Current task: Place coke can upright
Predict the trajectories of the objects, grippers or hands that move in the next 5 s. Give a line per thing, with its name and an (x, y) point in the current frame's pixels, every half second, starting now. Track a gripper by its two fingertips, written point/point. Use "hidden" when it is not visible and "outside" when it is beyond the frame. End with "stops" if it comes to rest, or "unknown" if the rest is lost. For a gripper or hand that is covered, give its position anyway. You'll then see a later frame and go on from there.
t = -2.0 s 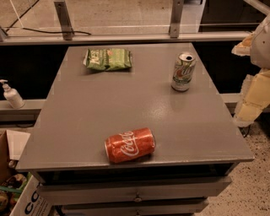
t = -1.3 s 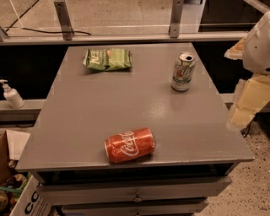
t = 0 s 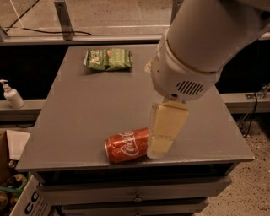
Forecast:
red Coca-Cola can: (130, 146) (130, 146) (130, 146) (130, 146) (130, 146) (130, 144) (130, 138) (131, 139) (122, 126) (113, 107) (111, 93)
robot gripper with yellow fingers: (154, 156)/(147, 70) (149, 158)/(141, 73) (139, 161)/(135, 81) (127, 166)/(130, 92) (125, 169)/(128, 102) (125, 168)/(127, 111) (124, 163)/(126, 122) (123, 160)/(126, 127) (113, 145)/(116, 115) (102, 125)/(106, 96) (98, 109)/(103, 80)

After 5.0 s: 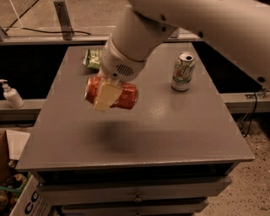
red Coca-Cola can: (111, 93) (120, 91) (124, 89) (126, 87) (125, 89) (126, 93) (130, 97) (129, 102) (129, 107) (129, 110) (129, 110)
robot gripper with yellow fingers: (98, 109)/(103, 80) (106, 106)/(109, 77) (111, 101)/(113, 74) (114, 98)/(117, 72) (114, 100)/(117, 73) (115, 102)/(119, 76) (119, 105)/(122, 81) (119, 110)/(122, 85) (118, 115)/(121, 90) (118, 119)/(120, 94) (119, 120)/(121, 94)

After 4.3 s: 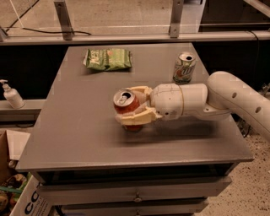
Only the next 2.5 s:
robot gripper with yellow fingers: (118, 119)/(120, 94) (119, 119)/(121, 94) (120, 120)/(122, 94) (127, 125)/(130, 94) (148, 138)/(154, 94) (162, 146)/(170, 94)

